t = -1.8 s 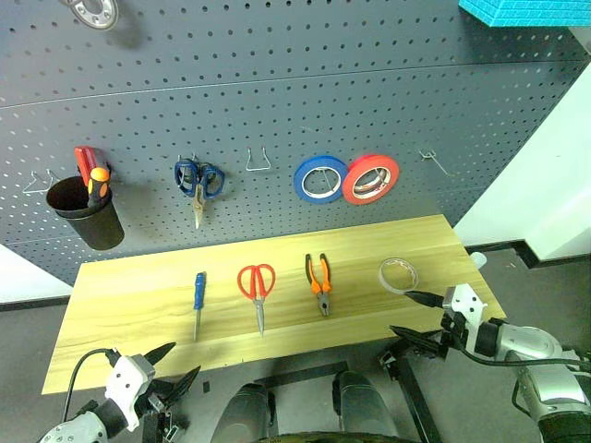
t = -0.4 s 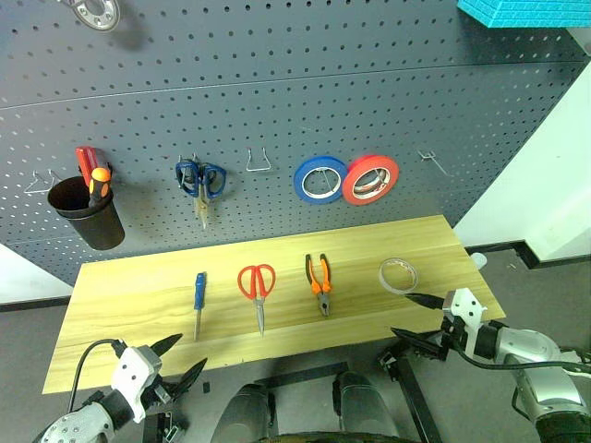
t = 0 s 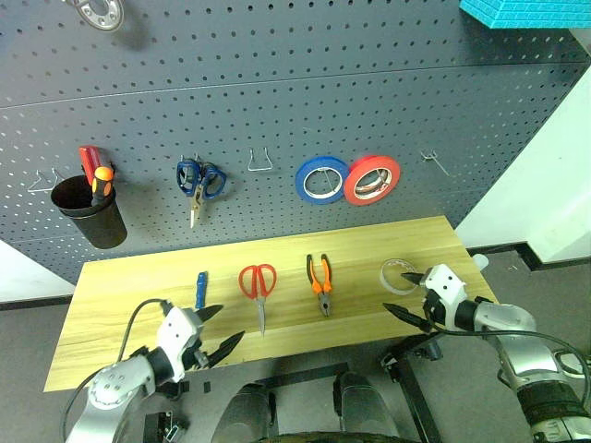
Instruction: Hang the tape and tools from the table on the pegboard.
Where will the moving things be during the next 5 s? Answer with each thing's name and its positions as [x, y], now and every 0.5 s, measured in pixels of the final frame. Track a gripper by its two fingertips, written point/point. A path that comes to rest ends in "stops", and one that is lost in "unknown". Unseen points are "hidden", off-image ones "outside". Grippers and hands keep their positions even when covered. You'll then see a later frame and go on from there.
white tape roll: [399, 276] [399, 276] [392, 276] [402, 271] [430, 201] [427, 181] [413, 175] [405, 170] [399, 168] [388, 164] [383, 162]
orange and black pliers: [319, 284] [319, 284] [314, 284] [314, 284] [312, 284] [312, 284] [312, 284] [311, 284] [307, 283] [301, 282] [299, 280]
red-handled scissors: [259, 293] [259, 293] [253, 295] [253, 295] [251, 297] [250, 297] [250, 297] [250, 297] [246, 298] [238, 300] [235, 301]
blue screwdriver: [200, 301] [200, 302] [194, 306] [194, 306] [192, 309] [191, 310] [191, 310] [190, 310] [186, 312] [179, 317] [175, 319]
left gripper: [223, 305]/[246, 331] [274, 279]/[295, 304] [286, 290]/[302, 317] [284, 284]/[299, 313] [290, 238]/[309, 271] [291, 234]/[310, 266] [270, 250]/[287, 281] [242, 271]/[256, 300] [224, 286]/[236, 313] [219, 293]/[230, 320] [219, 295]/[230, 322]
right gripper: [400, 274]/[382, 304] [386, 274]/[370, 294] [388, 280]/[378, 298] [394, 280]/[391, 287] [415, 212]/[412, 218] [412, 191]/[408, 198] [380, 224]/[372, 245] [337, 256]/[326, 284] [306, 261]/[302, 288] [292, 263]/[294, 289] [293, 274]/[294, 289]

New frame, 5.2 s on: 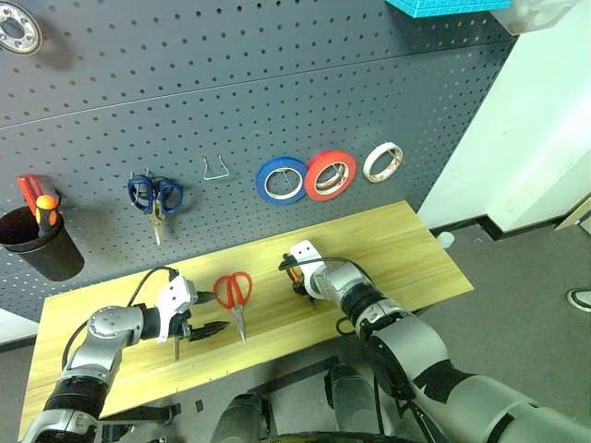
white tape roll: [382, 162] [380, 162] [378, 162] [384, 162] [385, 162] [391, 162] [409, 159] [415, 155] [417, 152] stops
orange and black pliers: [300, 280] [290, 270] [241, 220] [186, 95] [202, 98] [191, 87] [200, 91] [215, 100] [223, 100] [221, 97] [219, 92]
red-handled scissors: [235, 301] [233, 301] [233, 301] [235, 300] [236, 299] [239, 297] [246, 290] [247, 288] stops
blue screwdriver: [175, 319] [174, 320] [174, 320] [176, 318] [176, 318] [179, 314] [186, 304] [186, 301] stops
left gripper: [219, 295]/[230, 322] [205, 279]/[221, 305] [149, 244]/[180, 263] [140, 228]/[174, 246] [133, 229]/[171, 247] [133, 244]/[171, 263] [129, 250]/[168, 267] [128, 253]/[167, 270] [128, 255]/[167, 271] [105, 241]/[151, 255] [128, 254]/[168, 273]
right gripper: [296, 280]/[296, 289] [288, 269]/[284, 278] [253, 215]/[241, 238] [208, 107]/[183, 128] [219, 109]/[194, 126] [214, 98]/[185, 117] [222, 103]/[193, 122] [234, 111]/[206, 128] [240, 109]/[213, 126] [238, 105]/[211, 124] [239, 102]/[211, 120]

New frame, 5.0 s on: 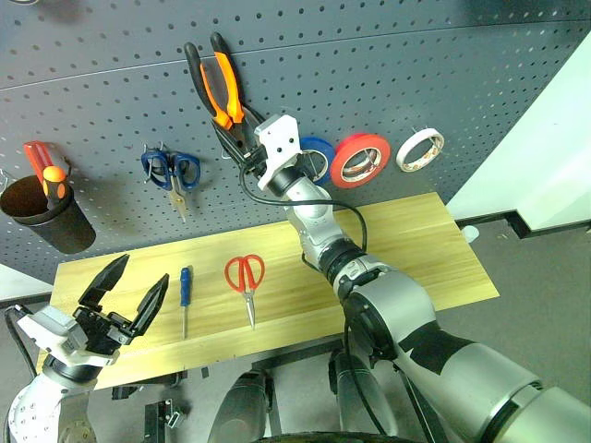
white tape roll: [420, 150] [421, 150] [420, 150] [419, 150] [422, 150] [429, 152] [433, 155] stops
orange and black pliers: [219, 92] [218, 103] [218, 117] [225, 127] [226, 131] [234, 132] [241, 132] stops
red-handled scissors: [246, 284] [246, 284] [246, 283] [246, 283] [247, 283] [252, 281] [254, 281] [257, 281] [256, 282] [259, 281] [215, 254]
blue screwdriver: [185, 296] [185, 296] [186, 295] [185, 295] [186, 295] [191, 293] stops
left gripper: [128, 254]/[168, 273] [132, 248]/[172, 269] [135, 242]/[176, 265] [138, 242]/[179, 263] [140, 267]/[178, 285] [174, 278]/[208, 290] [211, 286]/[241, 293] [248, 295]/[274, 295] [248, 295]/[259, 295] [252, 292]/[259, 293] [207, 268]/[213, 271]
right gripper: [239, 102]/[211, 120] [238, 100]/[206, 125] [238, 99]/[200, 131] [242, 96]/[201, 128] [262, 102]/[220, 150] [288, 149]/[257, 202] [312, 198]/[293, 246] [336, 246]/[330, 290] [340, 246]/[333, 289] [338, 244]/[331, 285] [333, 219]/[322, 265]

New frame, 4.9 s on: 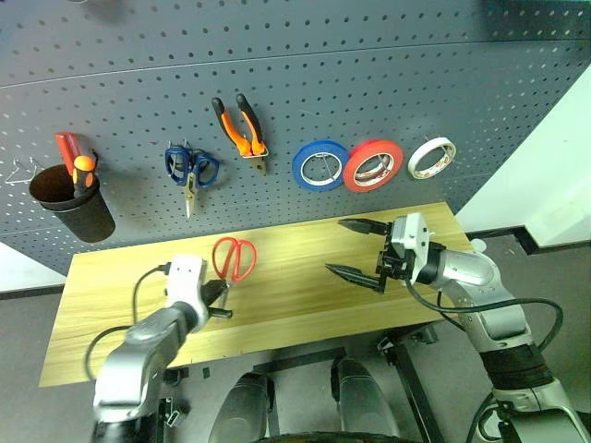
white tape roll: [431, 159] [433, 162] [429, 165] [428, 168] [426, 169] [424, 171] [421, 172] [425, 173] stops
orange and black pliers: [243, 134] [247, 136] [248, 140] [248, 143] [248, 145] stops
red-handled scissors: [231, 269] [150, 196] [159, 182] [166, 187] [168, 194] [177, 190] [205, 189] [186, 191] [178, 187] [198, 189] [198, 188]
blue screwdriver: [195, 292] [196, 292] [197, 295] [197, 297] [198, 298] [198, 299] [198, 300] [199, 300] [199, 300] [185, 296] [135, 266]
left gripper: [222, 281]/[227, 284] [150, 214]/[157, 216] [156, 199]/[163, 201] [162, 202]/[168, 205] [154, 211]/[167, 212] [144, 260]/[171, 262] [175, 284]/[204, 282] [185, 284]/[210, 283] [190, 290]/[205, 289] [182, 286]/[189, 286] [128, 252]/[137, 256]
right gripper: [337, 221]/[324, 265] [317, 211]/[312, 266] [303, 220]/[304, 279] [303, 219]/[302, 279] [305, 219]/[303, 276] [312, 214]/[308, 270] [313, 212]/[309, 266] [319, 213]/[313, 266] [331, 251]/[334, 301] [328, 242]/[330, 293] [316, 217]/[317, 271]

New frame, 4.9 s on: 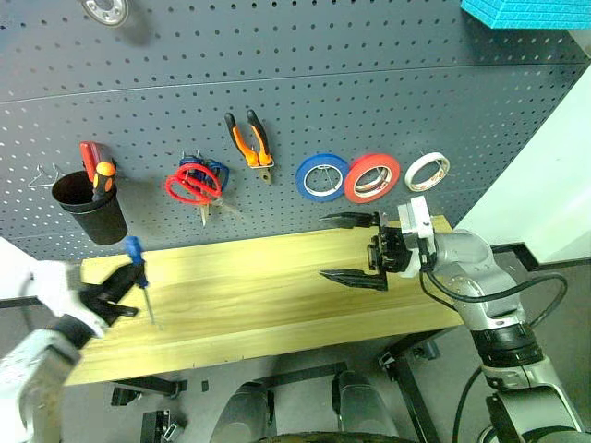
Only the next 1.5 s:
blue screwdriver: [140, 272] [114, 242] [88, 213] [74, 201]
left gripper: [138, 262]/[144, 266] [90, 213]/[110, 217] [42, 163]/[76, 169] [13, 133]/[61, 140]
right gripper: [318, 219]/[319, 272] [310, 209]/[310, 264] [303, 200]/[302, 255] [299, 194]/[298, 250]

